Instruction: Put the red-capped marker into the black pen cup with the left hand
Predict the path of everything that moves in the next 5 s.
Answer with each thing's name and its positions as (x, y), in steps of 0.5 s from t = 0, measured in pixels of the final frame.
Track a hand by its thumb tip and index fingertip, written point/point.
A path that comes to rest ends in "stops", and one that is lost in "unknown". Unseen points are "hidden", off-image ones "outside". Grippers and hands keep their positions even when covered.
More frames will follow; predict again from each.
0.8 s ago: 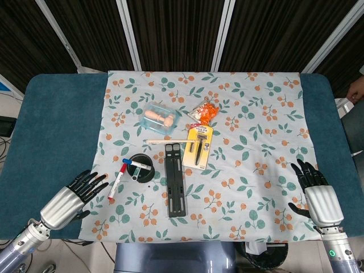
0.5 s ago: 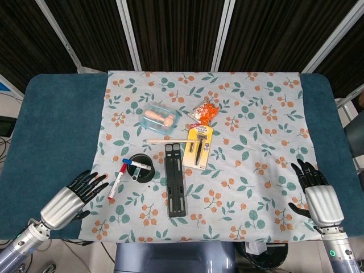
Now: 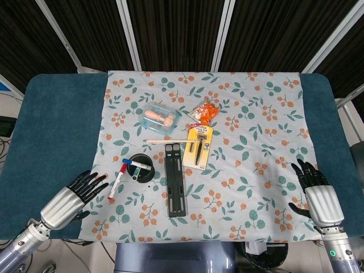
red-capped white marker: (117, 181) (117, 181) (117, 181) (117, 181) (117, 181) (117, 181) (111, 183) (106, 183) (108, 181) (110, 178) (124, 171)
left robot hand: (90, 212)/(108, 184) (86, 206)/(110, 183) (93, 200)/(115, 188) (101, 195)/(119, 188) (107, 193)/(122, 187) (111, 191)/(125, 186) (111, 191)/(123, 186) (109, 192)/(119, 186) (106, 191)/(116, 184) (108, 188)/(114, 180) (121, 182)/(124, 172)

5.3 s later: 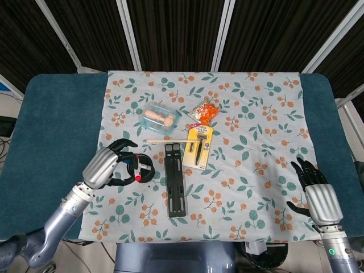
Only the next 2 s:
red-capped white marker: (137, 168) (145, 172) stops
left robot hand: (134, 178)/(136, 167) (144, 181)/(145, 171) (143, 181)/(146, 164) (127, 180)/(132, 147) (106, 180)/(108, 140)

